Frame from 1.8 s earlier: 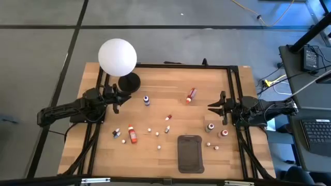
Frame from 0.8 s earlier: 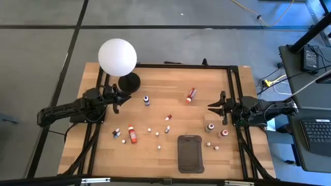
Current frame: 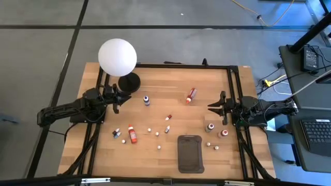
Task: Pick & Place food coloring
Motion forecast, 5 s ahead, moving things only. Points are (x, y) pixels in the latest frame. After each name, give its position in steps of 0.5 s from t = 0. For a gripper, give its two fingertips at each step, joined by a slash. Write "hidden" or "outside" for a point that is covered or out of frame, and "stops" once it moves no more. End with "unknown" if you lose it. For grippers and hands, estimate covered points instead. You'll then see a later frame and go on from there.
robot's right gripper: (207, 109)/(207, 106) (207, 109)/(207, 106) (207, 108)/(207, 105) (207, 108)/(207, 105) (208, 107)/(208, 104) (208, 109)/(208, 101) (213, 110)/(211, 101) (215, 113)/(215, 105) (223, 125)/(224, 117) (225, 136)/(225, 127) (222, 138)/(222, 129)

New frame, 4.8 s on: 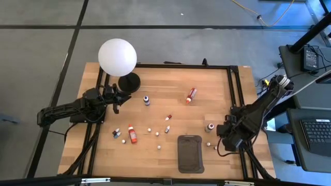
pink food coloring bottle: hidden hidden hidden (223, 134) hidden hidden hidden (203, 140) (193, 145) (192, 145) hidden
robot's right gripper: (223, 139)/(223, 130) (223, 137)/(223, 129) (224, 137)/(225, 128) (227, 136)/(227, 128) (223, 136)/(224, 130) (223, 135)/(223, 131) (221, 133)/(222, 128) (207, 142)/(205, 136) (195, 146)/(193, 141) (197, 144)/(195, 139) (198, 141)/(196, 137)

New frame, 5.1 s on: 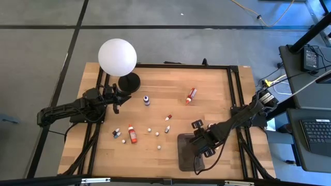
robot's right gripper: (199, 141)/(197, 136) (200, 141)/(197, 135) (200, 142)/(197, 134) (200, 138)/(196, 129) (208, 131)/(206, 120) (210, 130)/(209, 121) (210, 130)/(210, 121) (210, 130)/(210, 121) (210, 130)/(210, 122) (210, 128)/(210, 124) (208, 127)/(208, 122)

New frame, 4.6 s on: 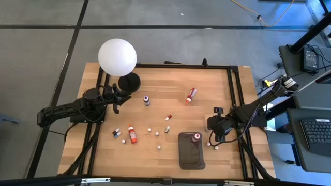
dark food coloring bottle: (209, 128) (202, 131) (195, 135) (190, 137) (190, 136) stops
robot's right gripper: (210, 129)/(210, 124) (207, 126)/(206, 121) (196, 139)/(194, 133) (191, 141)/(189, 137) (191, 139)/(189, 135) (192, 139)/(190, 134) (193, 139)/(190, 134) (192, 135)/(190, 129) (198, 130)/(196, 124) (200, 109)/(199, 103) (195, 102)/(194, 96)

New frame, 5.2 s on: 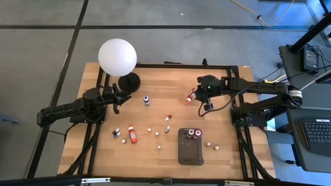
red food coloring bottle: (191, 96) (191, 96) (191, 96) (191, 96) (191, 96) hidden hidden (191, 96) (190, 96) (180, 97) (182, 100)
robot's right gripper: (194, 99)/(193, 94) (194, 99)/(193, 94) (194, 99)/(193, 93) (193, 101)/(192, 92) (194, 103)/(193, 94) (191, 107)/(188, 100) (192, 105)/(187, 99) (191, 102)/(188, 97) (188, 100)/(186, 97) (176, 99)/(176, 95) (180, 101)/(181, 96)

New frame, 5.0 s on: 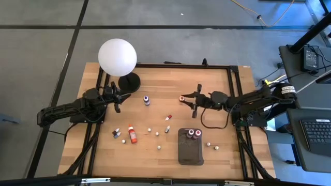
red food coloring bottle: (182, 100) (178, 105) stops
robot's right gripper: (180, 101)/(181, 96) (175, 104)/(176, 100) (174, 106)/(175, 102) (174, 107)/(175, 103) (174, 108)/(176, 102) (174, 105)/(176, 97) (179, 97)/(183, 89) (178, 107)/(177, 98) (175, 107)/(175, 99) (176, 109)/(176, 102) (176, 108)/(176, 102)

